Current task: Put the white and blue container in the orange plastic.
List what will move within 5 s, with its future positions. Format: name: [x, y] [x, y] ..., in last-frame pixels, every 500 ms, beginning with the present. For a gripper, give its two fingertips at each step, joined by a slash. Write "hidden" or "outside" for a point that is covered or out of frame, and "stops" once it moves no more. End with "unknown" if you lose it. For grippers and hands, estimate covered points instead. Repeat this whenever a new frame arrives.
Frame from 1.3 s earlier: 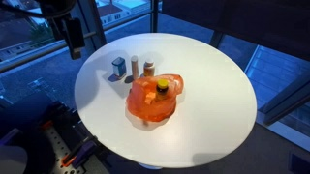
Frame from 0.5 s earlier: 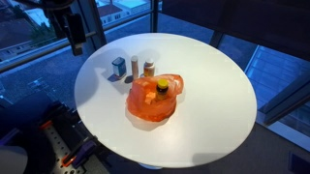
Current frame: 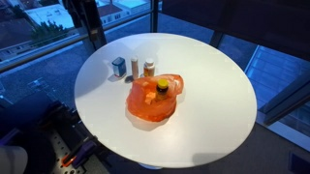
white and blue container: [119, 68] [119, 68] [119, 68] [119, 68] [119, 68] [119, 68] [119, 68] [119, 68] [120, 65] [126, 54] [132, 44]
gripper: [93, 41]/[79, 29] [111, 43]/[100, 31] [118, 51]/[108, 40] [118, 52]/[108, 41] [118, 56]/[108, 45] [120, 60]/[110, 49] [122, 64]/[111, 54] [122, 67]/[114, 60] [121, 63]/[116, 59] [120, 43]/[115, 38] [132, 36]/[127, 31]

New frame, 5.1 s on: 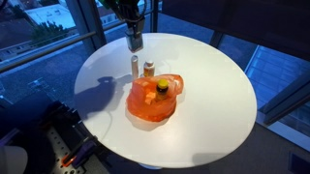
white and blue container: [134, 41] [139, 52] [145, 64] [146, 75] [148, 84] [149, 91] [149, 94] [148, 95] [149, 95] stops
gripper: [137, 38]/[132, 33] [148, 51]/[144, 44] [150, 64]/[146, 57] [147, 76]/[144, 69] [150, 84]/[147, 76] [152, 91]/[148, 84] [150, 95]/[147, 87] [147, 97]/[144, 89] [147, 98]/[141, 84] [139, 83]/[131, 67] [136, 59]/[126, 45]

